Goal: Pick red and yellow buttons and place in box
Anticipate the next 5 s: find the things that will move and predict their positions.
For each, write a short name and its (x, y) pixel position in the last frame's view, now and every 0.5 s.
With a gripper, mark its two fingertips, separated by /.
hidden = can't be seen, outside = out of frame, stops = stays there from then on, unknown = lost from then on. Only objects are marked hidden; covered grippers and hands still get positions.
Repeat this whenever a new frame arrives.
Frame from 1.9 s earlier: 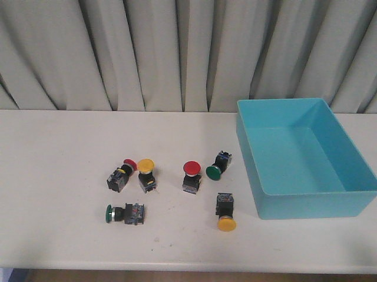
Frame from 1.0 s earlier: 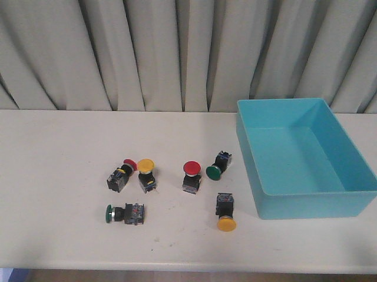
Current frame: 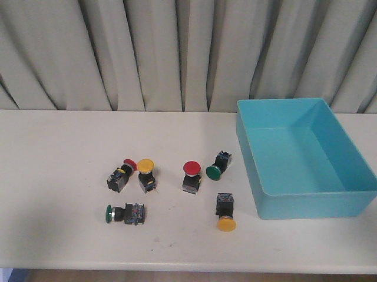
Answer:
red push button: (191, 177) (191, 177) (191, 177) (191, 177) (191, 177) (191, 177) (191, 177) (180, 173) (142, 163) (132, 168) (160, 181)
robot's left gripper: outside outside outside (53, 185)/(81, 205) (147, 165)/(169, 184) (182, 156)/(202, 171) (188, 172)/(207, 184) (189, 167)/(202, 175) (162, 140)/(176, 151) (111, 167)/(123, 183) (166, 173)/(167, 199)
robot's right gripper: outside outside (374, 190)/outside (375, 192)/outside (375, 195)/outside (375, 195)/outside (375, 195)/outside (375, 195)/outside (375, 195)/outside (375, 197)/outside (295, 229)/(313, 202)

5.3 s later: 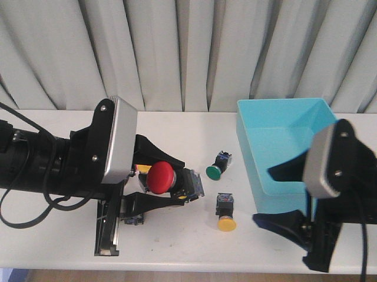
red push button: (175, 182) (176, 184) (176, 185) (183, 184) (246, 158) (319, 135) (305, 161) (304, 176) stops
robot's left gripper: (180, 170)/(178, 199) (182, 173)/(180, 203) (182, 175)/(180, 205) (182, 170)/(180, 208) (169, 153)/(169, 194) (161, 147)/(164, 186) (161, 147)/(164, 186) (160, 147)/(164, 186) (161, 149)/(164, 188) (161, 149)/(164, 188) (139, 155)/(153, 182)
robot's right gripper: (259, 215)/(268, 180) (186, 212)/(187, 172) (183, 208)/(184, 182) (184, 209)/(184, 183) (254, 174)/(261, 155) (316, 152)/(333, 150) (298, 180)/(313, 178) (295, 185)/(315, 183) (311, 142)/(335, 140) (348, 182)/(375, 180) (351, 202)/outside

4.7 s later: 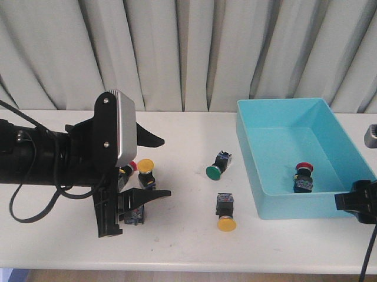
yellow push button: (147, 175) (147, 175) (147, 175) (147, 175) (146, 169) (140, 123) (100, 119) (105, 181) (166, 199) (177, 204) (177, 205)
robot's left gripper: (161, 149)/(164, 188) (126, 170)/(141, 191) (138, 152)/(151, 170) (144, 167)/(155, 183) (146, 171)/(153, 181) (138, 116)/(149, 126) (94, 112)/(109, 124) (93, 176)/(107, 189) (170, 190)/(174, 211) (181, 194)/(180, 219) (181, 194)/(180, 219)
robot's right gripper: (352, 206)/outside (351, 201)/outside (351, 200)/outside (351, 200)/outside (351, 200)/outside (351, 200)/outside (351, 200)/outside (346, 201)/(373, 198) (287, 204)/(304, 186) (208, 235)/(211, 199) (190, 220)/(193, 188)

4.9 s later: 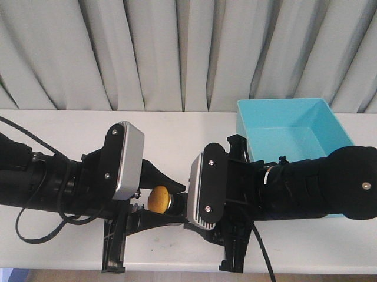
yellow push button: (177, 204) (177, 205) (183, 204) (268, 159) (305, 140) (286, 143) (280, 146) (278, 151) (277, 154) stops
robot's left gripper: (181, 194)/(180, 219) (181, 194)/(181, 220) (182, 187)/(181, 227) (168, 170)/(171, 207) (165, 165)/(170, 200) (165, 165)/(170, 200) (165, 165)/(170, 200) (165, 165)/(170, 200) (165, 165)/(170, 200) (165, 165)/(170, 200) (165, 171)/(170, 193)
robot's right gripper: (190, 221)/(193, 187) (191, 224)/(193, 199) (192, 226)/(193, 201) (275, 178)/(286, 165) (305, 162)/(320, 160) (281, 159)/(295, 158) (276, 162)/(289, 161) (275, 162)/(290, 160) (295, 119)/(312, 117) (329, 183)/(350, 179) (345, 208)/(357, 205)

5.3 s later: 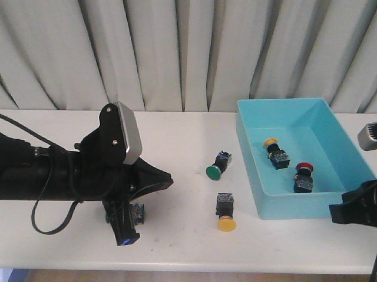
robot's left gripper: (167, 181)/(168, 183) (168, 182)/(168, 182) (166, 179)/(166, 179) (69, 146)/(69, 146) outside outside stops
robot's right gripper: (350, 202)/(350, 202) (351, 208)/(351, 208) (351, 208)/(351, 208) (351, 208)/(351, 208) (351, 208)/(351, 208) (351, 209)/(351, 209) (351, 209)/(351, 209) (351, 209)/(351, 209) outside outside outside

